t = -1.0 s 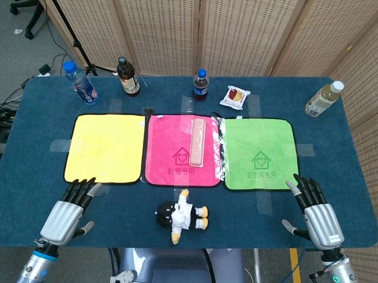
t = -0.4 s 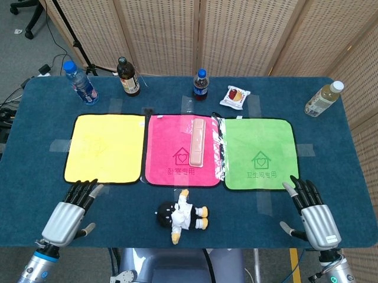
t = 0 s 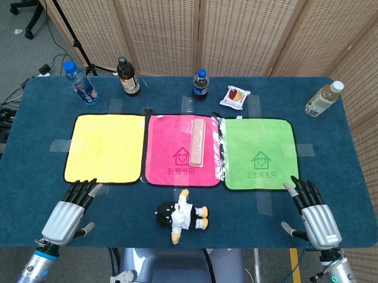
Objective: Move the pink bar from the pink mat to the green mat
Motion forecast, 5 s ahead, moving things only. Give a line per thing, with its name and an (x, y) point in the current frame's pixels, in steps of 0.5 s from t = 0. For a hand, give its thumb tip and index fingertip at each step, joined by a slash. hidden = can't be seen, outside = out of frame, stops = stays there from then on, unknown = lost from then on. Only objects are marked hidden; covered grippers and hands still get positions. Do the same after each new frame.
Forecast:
pink bar-shaped case: (197, 143) (197, 143) (197, 143) (197, 143) (197, 143) (197, 143) (197, 143) (197, 143) (197, 143) (200, 143) (213, 142)
left robot hand: (93, 224)/(102, 185) (93, 225)/(101, 185) (92, 224)/(99, 184) (90, 220)/(95, 180) (88, 217)/(92, 177) (90, 217)/(94, 178) (92, 219)/(97, 180) (94, 221)/(100, 182) (96, 223)/(103, 183) stops
right robot hand: (282, 223)/(284, 183) (282, 223)/(284, 184) (273, 201)/(269, 162) (246, 171)/(232, 136) (209, 158)/(191, 129) (187, 157)/(176, 143) (183, 155)/(176, 147) (182, 153)/(174, 145) (185, 151)/(177, 142) (193, 149)/(186, 140) (206, 148)/(200, 139)

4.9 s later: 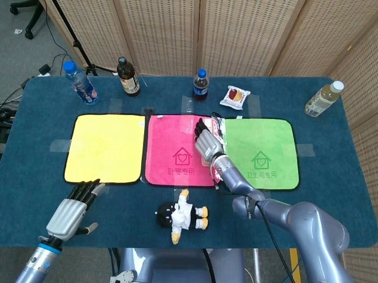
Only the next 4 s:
pink bar-shaped case: (209, 142) (223, 141) (235, 142) (244, 146) (248, 149) (251, 151) stops
left robot hand: (97, 224)/(105, 185) (98, 225)/(106, 185) (98, 225)/(106, 185) (98, 224)/(105, 184) (98, 224)/(105, 184) (97, 222)/(103, 182) (94, 220)/(99, 180) (95, 222)/(101, 183) (88, 223)/(92, 182)
right robot hand: (202, 149)/(196, 139) (216, 147)/(211, 137) (231, 146)/(226, 135) (243, 148)/(239, 137) (250, 151)/(247, 140) (249, 148)/(244, 136) (241, 150)/(230, 128) (258, 172)/(250, 148) (277, 209)/(278, 174)

